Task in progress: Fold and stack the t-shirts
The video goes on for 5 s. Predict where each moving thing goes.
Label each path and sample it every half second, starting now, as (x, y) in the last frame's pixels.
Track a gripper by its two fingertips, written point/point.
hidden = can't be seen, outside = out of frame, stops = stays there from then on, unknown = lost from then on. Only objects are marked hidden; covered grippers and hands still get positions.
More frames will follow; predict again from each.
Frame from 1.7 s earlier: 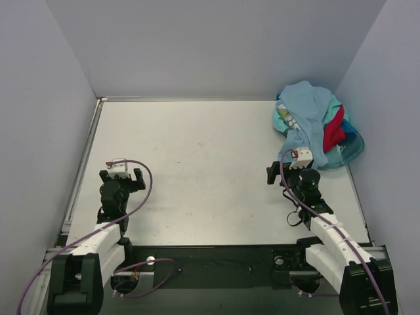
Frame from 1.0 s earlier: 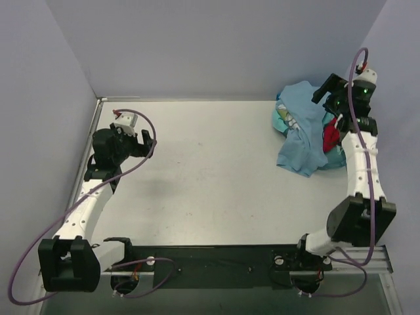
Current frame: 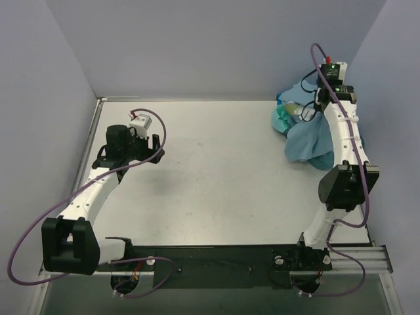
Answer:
light blue printed t-shirt: (307, 122) (297, 117) (263, 121) (212, 147) (212, 173) (212, 173) (212, 172) (213, 170) (222, 174) (234, 180) (236, 178)
robot's left gripper: (148, 147)/(164, 151) (149, 145)/(165, 150) (139, 132)/(157, 136) (119, 113)/(141, 118) (144, 135)/(158, 149) (157, 169)/(166, 184) (149, 160)/(163, 170) (124, 134)/(143, 140) (180, 157)/(187, 169) (199, 212)/(198, 227) (206, 225)/(206, 225)
robot's right gripper: (326, 109)/(329, 109) (310, 114)/(313, 114) (249, 69)/(252, 66) (220, 80)/(222, 79) (236, 125)/(254, 127) (221, 200)/(234, 189) (221, 206)/(224, 202) (190, 128)/(191, 126) (283, 136)/(286, 136) (286, 150)/(289, 150) (287, 151)/(290, 151)

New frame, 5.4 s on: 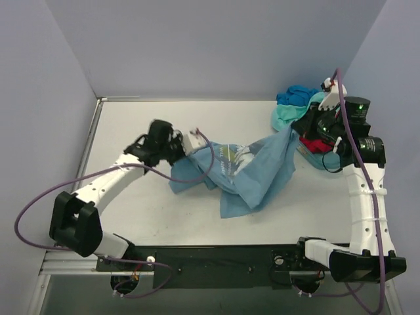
light blue printed t-shirt: (241, 170) (228, 169) (215, 168) (213, 171) (213, 171) (211, 171) (213, 170) (214, 172) (225, 165) (243, 153) (249, 159)
robot's left gripper: (185, 154)/(185, 154) (116, 80)/(116, 80) (161, 197)/(161, 197) (158, 207)/(157, 219) (156, 213)/(158, 221) (156, 193)/(160, 201) (166, 206)/(167, 214) (177, 214)/(177, 217) (169, 171)/(169, 171) (124, 110)/(124, 110) (165, 183)/(165, 190)
robot's right gripper: (293, 124)/(296, 124) (303, 80)/(306, 79) (269, 161)/(272, 161) (279, 161)/(303, 164) (251, 194)/(268, 199) (262, 177)/(264, 177) (271, 147)/(273, 148) (273, 151)/(275, 151) (292, 129)/(295, 129) (316, 106)/(319, 106) (294, 141)/(296, 142)

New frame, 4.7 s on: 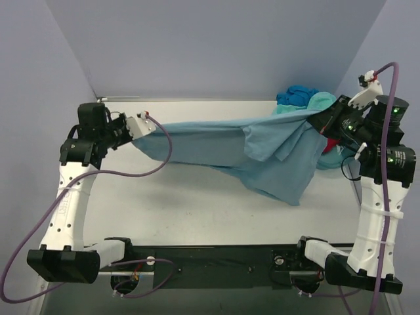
light blue printed t-shirt: (251, 148) (247, 166) (245, 175) (245, 174) (238, 141) (220, 119) (205, 165) (205, 190) (203, 164) (201, 152) (200, 152)
robot's left gripper: (127, 130)/(127, 130) (170, 186)/(170, 194) (178, 213)/(179, 223) (187, 214)/(187, 216) (150, 128)/(150, 128) (54, 57)/(54, 57) (12, 95)/(12, 95) (112, 120)/(112, 120) (131, 119)/(131, 119) (123, 103)/(128, 106) (120, 99)/(131, 106)
robot's right gripper: (308, 117)/(311, 118) (293, 148)/(295, 149) (293, 149)/(295, 150) (294, 151)/(296, 152) (306, 111)/(309, 113) (339, 81)/(342, 81) (332, 118)/(335, 117) (265, 110)/(266, 111) (244, 115)/(246, 116) (242, 98)/(250, 103) (247, 113)/(263, 119)

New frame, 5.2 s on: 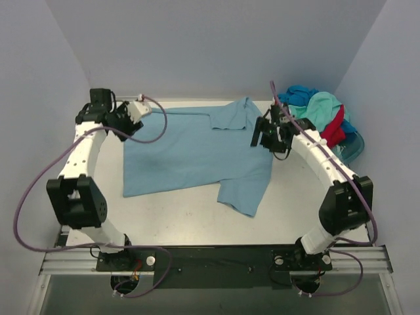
light blue printed t-shirt: (200, 152) (200, 152) (201, 153) (204, 163) (204, 171) (204, 169) (204, 167) (204, 166) (206, 170) (209, 177) (209, 180)
robot's left gripper: (127, 123)/(134, 134) (130, 185)/(132, 198) (132, 192)/(132, 192) (125, 187)/(125, 187) (132, 174)/(132, 174) (133, 169)/(133, 169) (131, 163)/(134, 169) (130, 160)/(133, 169) (137, 193)/(136, 193) (138, 211)/(138, 211) (130, 170)/(133, 184)
robot's right gripper: (251, 146)/(269, 150) (247, 204)/(262, 208) (252, 210)/(254, 211) (264, 222)/(267, 223) (261, 183)/(264, 183) (265, 176)/(267, 176) (263, 173)/(269, 174) (269, 188)/(283, 192) (270, 207)/(272, 208) (281, 211)/(283, 212) (282, 180)/(296, 186)

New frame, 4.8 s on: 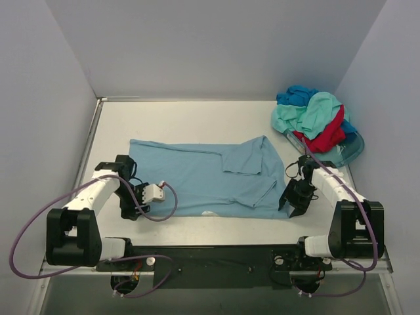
light blue printed t-shirt: (209, 180) (209, 180) (209, 180) (209, 180) (209, 180) (209, 180) (209, 183) (208, 187) stops
robot's left gripper: (136, 206)/(136, 220) (131, 141)/(135, 153) (138, 126)/(141, 138) (141, 136)/(141, 147) (141, 136)/(140, 147) (139, 143)/(139, 143) (136, 147)/(136, 147) (133, 172)/(133, 172) (133, 174)/(133, 174) (134, 142)/(134, 142) (132, 175)/(132, 175)
robot's right gripper: (280, 210)/(290, 216) (266, 157)/(279, 160) (255, 163)/(266, 167) (252, 164)/(259, 166) (254, 165)/(257, 165) (255, 164)/(257, 164) (259, 152)/(261, 152) (267, 172)/(269, 173) (269, 181)/(271, 182) (270, 182)/(272, 183) (269, 191)/(271, 192)

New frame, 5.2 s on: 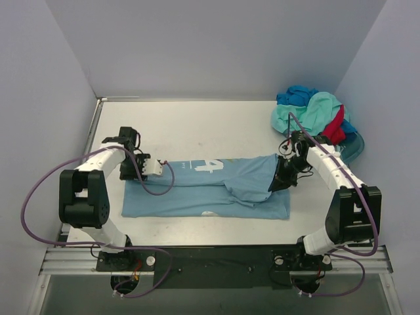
robot's left gripper: (133, 168)/(131, 180) (184, 143)/(181, 155) (240, 183)/(234, 191) (240, 188)/(233, 193) (237, 190)/(237, 190) (230, 188)/(230, 188) (229, 195)/(229, 195) (234, 175)/(232, 182) (228, 177)/(224, 185) (236, 188)/(229, 195) (234, 189)/(228, 193)
robot's right gripper: (269, 190)/(271, 191) (267, 180)/(269, 181) (264, 176)/(266, 177) (264, 176)/(265, 177) (264, 176)/(266, 177) (264, 195)/(266, 197) (265, 202)/(267, 203) (262, 177)/(268, 182) (270, 172)/(278, 178) (263, 189)/(271, 193) (265, 186)/(267, 188)

